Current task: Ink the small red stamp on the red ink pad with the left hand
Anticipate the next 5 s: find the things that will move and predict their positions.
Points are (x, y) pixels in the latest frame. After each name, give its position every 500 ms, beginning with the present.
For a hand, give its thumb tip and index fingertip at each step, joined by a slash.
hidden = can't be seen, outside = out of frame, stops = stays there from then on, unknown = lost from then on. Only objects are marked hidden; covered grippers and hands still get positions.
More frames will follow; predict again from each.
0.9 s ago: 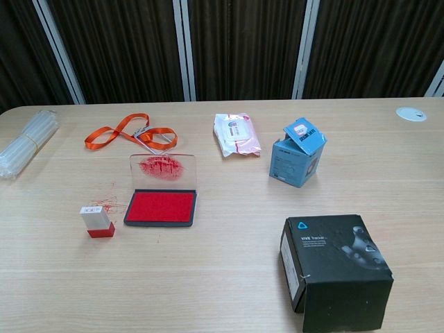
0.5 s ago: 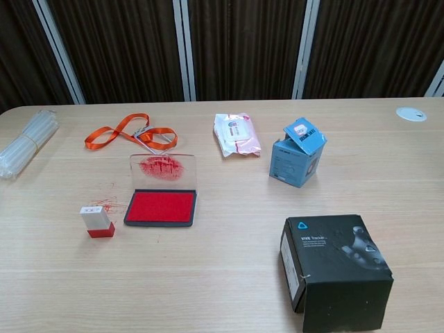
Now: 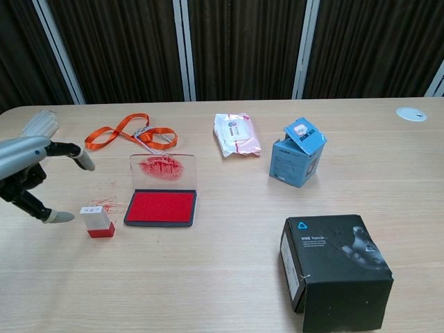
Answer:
small white and red stamp: (98, 222) (98, 222) (98, 222) (98, 221) (101, 217) (127, 194) (153, 190) (152, 196) (154, 202) (153, 202) (152, 189)
left robot hand: (73, 217)/(93, 169) (90, 213)/(100, 191) (95, 216)/(102, 197) (96, 218)/(99, 203) (99, 212)/(100, 201) (125, 189)/(126, 179) (152, 184)/(153, 174) (152, 191)/(154, 181) (154, 198)/(156, 189) (153, 202)/(155, 190) (149, 188)/(151, 177)

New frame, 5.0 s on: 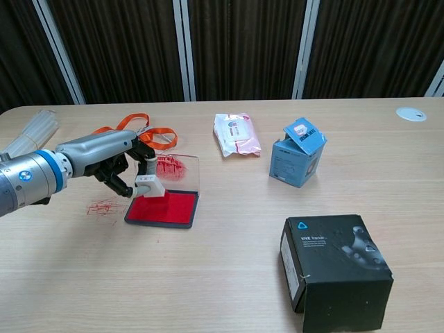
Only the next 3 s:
small white and red stamp: (152, 189) (108, 187) (93, 207) (97, 214) stops
left robot hand: (149, 188)/(151, 177) (103, 185)/(105, 173) (87, 205)/(92, 194) (90, 212)/(94, 200) (90, 215)/(101, 199) (71, 180)/(87, 157) outside

